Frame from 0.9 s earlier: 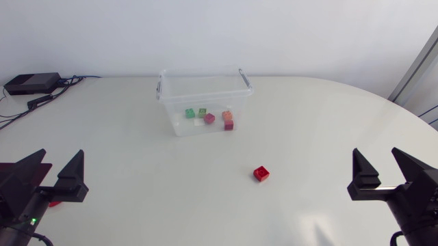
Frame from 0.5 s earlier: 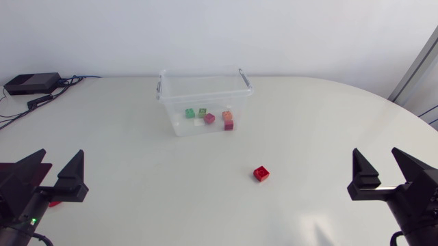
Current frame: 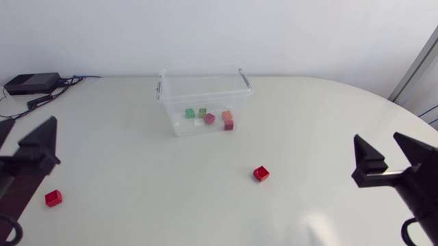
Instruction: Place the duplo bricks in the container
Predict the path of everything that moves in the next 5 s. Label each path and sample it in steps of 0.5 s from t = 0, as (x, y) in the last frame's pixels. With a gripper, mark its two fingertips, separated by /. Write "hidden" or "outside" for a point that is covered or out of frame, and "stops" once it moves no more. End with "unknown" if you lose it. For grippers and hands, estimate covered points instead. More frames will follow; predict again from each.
red duplo brick: (53, 198) (53, 198) (53, 198) (54, 198) (56, 197) (66, 191) (66, 191) (66, 191) (66, 191) (71, 181) (90, 134)
robot's left gripper: (19, 123)/(63, 123) (27, 125)/(66, 118) (29, 182)/(63, 174) (38, 212)/(71, 201) (52, 203)/(71, 195) (64, 166)/(77, 163) (81, 132)/(93, 131) (47, 183)/(80, 175) (58, 195)/(80, 187) (65, 194)/(78, 189) (82, 141)/(93, 138)
robot's right gripper: (349, 139)/(390, 137) (320, 124)/(355, 121) (299, 136)/(331, 136) (290, 138)/(320, 140) (284, 142)/(314, 142) (268, 163)/(298, 157) (253, 177)/(277, 166) (251, 179)/(275, 167) (252, 179)/(276, 167) stops

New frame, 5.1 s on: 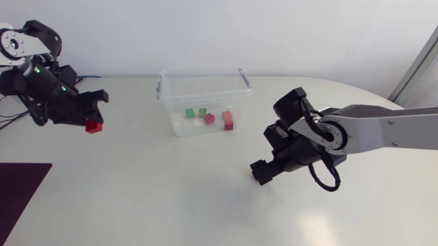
red duplo brick: (94, 125) (142, 71) (167, 70) (184, 104) (201, 122) stops
red duplo brick: hidden hidden hidden hidden hidden (237, 80) (227, 105) (221, 120) stops
robot's left gripper: (92, 129)/(103, 127) (140, 73)/(150, 72) (166, 72)/(175, 71) (171, 78)/(189, 78) (148, 66)/(175, 65) (104, 83)/(137, 85) (65, 98)/(103, 102) (37, 113)/(81, 118) (15, 126)/(63, 128) (19, 136)/(66, 137) (47, 148)/(87, 150)
robot's right gripper: (254, 179)/(278, 167) (255, 181)/(278, 169) (251, 184)/(272, 172) (258, 172)/(266, 167) (248, 110)/(257, 105) (227, 72)/(236, 69) (212, 77)/(231, 70) (257, 57)/(288, 47) (336, 70)/(381, 62) (362, 113)/(410, 107) (348, 144)/(390, 142)

